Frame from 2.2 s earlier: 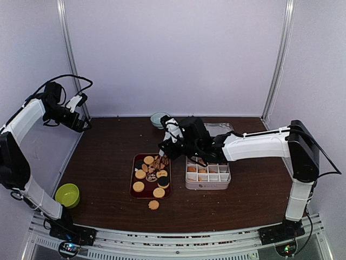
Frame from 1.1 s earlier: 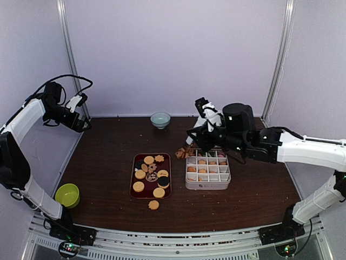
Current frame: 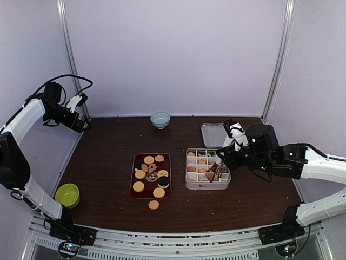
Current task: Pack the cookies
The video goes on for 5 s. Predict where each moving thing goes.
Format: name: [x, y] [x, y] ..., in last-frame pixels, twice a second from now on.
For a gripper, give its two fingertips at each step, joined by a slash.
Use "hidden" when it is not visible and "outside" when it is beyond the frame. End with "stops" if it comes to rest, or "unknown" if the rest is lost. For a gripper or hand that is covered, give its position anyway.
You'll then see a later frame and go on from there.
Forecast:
metal tongs with white handle: [223, 156] [224, 154] [222, 154] [220, 154] [223, 152] [219, 153] [220, 153] [225, 151] [197, 138] [167, 130] [164, 136]
robot's right gripper: [217, 152]/[224, 148] [218, 151]/[226, 146] [216, 146]/[222, 143] [216, 149]/[221, 146] [219, 148]/[226, 144] [213, 147]/[221, 143] [213, 151]/[220, 147] [222, 148]/[227, 145] [193, 126]/[200, 123] [156, 128]/[164, 124] [157, 132]/[165, 129]

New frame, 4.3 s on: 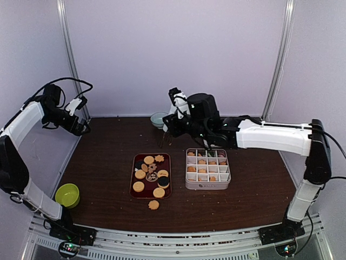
metal tongs with white handle: [169, 127] [166, 133] [163, 139] [161, 144] [166, 143] [213, 140] [234, 157] [232, 158] [232, 158] [230, 154] [229, 155]
orange flower-shaped cookie: [159, 158] [159, 158] [158, 158] [158, 158] [163, 158] [204, 155] [228, 174] [228, 175] [228, 175] [226, 171] [224, 172]
robot's right gripper: [164, 119]/[173, 116] [157, 131]/[165, 128] [156, 134]/[164, 131] [159, 141]/[167, 138] [161, 139]/[166, 137] [208, 126]/[212, 124] [231, 153]/[236, 151] [228, 154]/[232, 151] [227, 153]/[232, 150] [227, 149]/[231, 146] [225, 151]/[229, 148]

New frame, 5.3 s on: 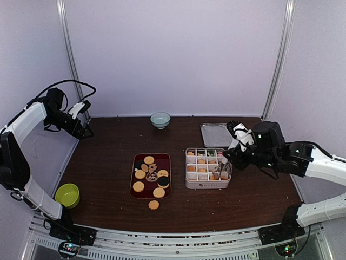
metal tongs with white handle: [228, 156] [228, 146] [176, 134] [142, 134] [140, 147] [141, 148] [142, 150] [144, 151] [175, 134] [207, 138] [230, 150]
tan leaf-shaped cookie: [145, 168] [145, 168] [145, 168] [145, 168] [145, 168] [145, 168] [146, 167] [147, 166] [173, 152] [204, 158] [230, 169]
robot's right gripper: [224, 153]/[232, 147] [225, 136]/[231, 132] [186, 115]/[190, 113] [131, 124]/[137, 121] [133, 133]/[139, 129] [132, 137]/[139, 131] [132, 144]/[139, 139] [135, 141]/[139, 138] [162, 123]/[166, 120] [218, 133]/[222, 130] [223, 139]/[227, 136]

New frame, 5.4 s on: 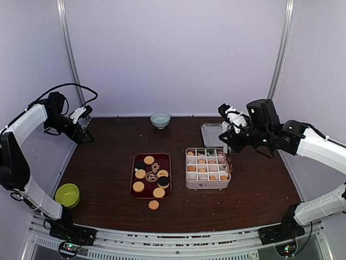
metal tongs with white handle: [226, 148] [224, 146] [224, 145] [205, 139] [162, 140] [145, 146] [138, 148] [135, 148] stops
black sandwich cookie: [163, 181] [163, 181] [163, 181] [163, 181] [161, 178] [158, 176] stops
brown flower-shaped cookie: [155, 167] [155, 167] [155, 167] [155, 167] [156, 165] [159, 162] stops
robot's left gripper: [84, 133]/[93, 141] [84, 133]/[93, 141] [84, 133]/[93, 141] [83, 133]/[93, 141] [83, 135]/[93, 143] [83, 139]/[93, 147] stops
robot's right gripper: [220, 137]/[224, 133] [218, 134]/[222, 131] [218, 136]/[223, 132] [210, 119]/[215, 115] [159, 124]/[166, 124] [148, 139]/[156, 141] [172, 119]/[182, 122] [198, 123]/[206, 122] [204, 134]/[212, 133] [205, 145]/[212, 144] [209, 150]/[215, 150]

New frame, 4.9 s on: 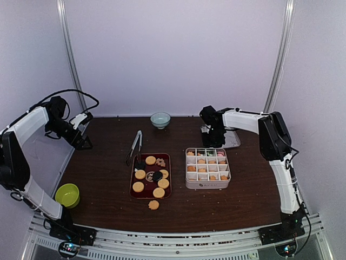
pink tin with dividers: [208, 168] [208, 178] [207, 183] stops
tin lid with rabbit print: [221, 136] [227, 144] [230, 149] [231, 150] [227, 137] [222, 125] [198, 115] [180, 84] [160, 81] [158, 85] [158, 102]
orange scalloped cookie: [212, 178] [212, 190] [210, 196] stops
orange flower-shaped cookie: [224, 177] [223, 191] [221, 197] stops
tan leaf-shaped cookie: [223, 170] [224, 182] [224, 189] stops
robot's left gripper: [82, 139]/[92, 147] [82, 139]/[92, 147] [83, 139]/[92, 147] [82, 138]/[92, 147] [83, 139]/[92, 147] [87, 131]/[95, 138] [117, 125]/[119, 133] [141, 101]/[136, 103] [147, 80]/[140, 77] [144, 82]/[137, 79] [139, 85]/[137, 84]
robot's right gripper: [208, 148]/[214, 148] [218, 157]/[223, 158] [219, 157]/[225, 158] [218, 161]/[223, 161] [221, 160]/[221, 160] [213, 126]/[213, 126] [203, 111]/[203, 111] [202, 82]/[202, 83] [180, 77]/[180, 77] [180, 78]/[180, 79] [187, 78]/[180, 83]

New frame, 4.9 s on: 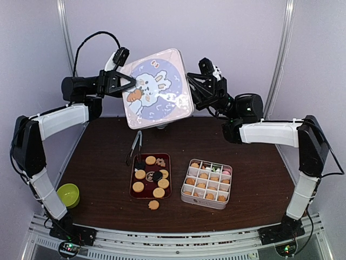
pink tin with dividers: [207, 184] [207, 184] [207, 184] [207, 184] [207, 184] [207, 184] [207, 185] [222, 187] stops
tin lid with rabbit print: [157, 89] [160, 139] [165, 165] [166, 165] [166, 165] [166, 165] [165, 165] [166, 169] [159, 137] [155, 132] [153, 128]
orange scalloped cookie: [210, 197] [210, 197] [210, 197] [210, 197] [210, 197] [210, 197] [210, 198] [227, 199] stops
orange flower-shaped cookie: [221, 198] [221, 198] [221, 198] [221, 198] [221, 198] [221, 199] [222, 199] [238, 200] stops
tan leaf-shaped cookie: [224, 190] [224, 190] [224, 190] [224, 190] [224, 190] [224, 190] [224, 191] [238, 191] stops
robot's left gripper: [141, 84]/[135, 82] [139, 91]/[139, 91] [144, 106]/[133, 101] [143, 79]/[130, 73] [115, 14]/[102, 33] [116, 74]/[124, 82] [99, 86]/[110, 95] [100, 100]/[109, 107] [121, 127]/[126, 131] [132, 129]/[134, 130] [134, 126]/[135, 127]
robot's right gripper: [188, 76]/[183, 79] [184, 88]/[178, 94] [179, 112]/[183, 119] [185, 154]/[197, 154] [184, 154]/[194, 154] [187, 160]/[194, 160] [188, 160]/[191, 160] [185, 159]/[185, 159] [182, 122]/[182, 122] [179, 118]/[179, 118] [179, 114]/[179, 114]

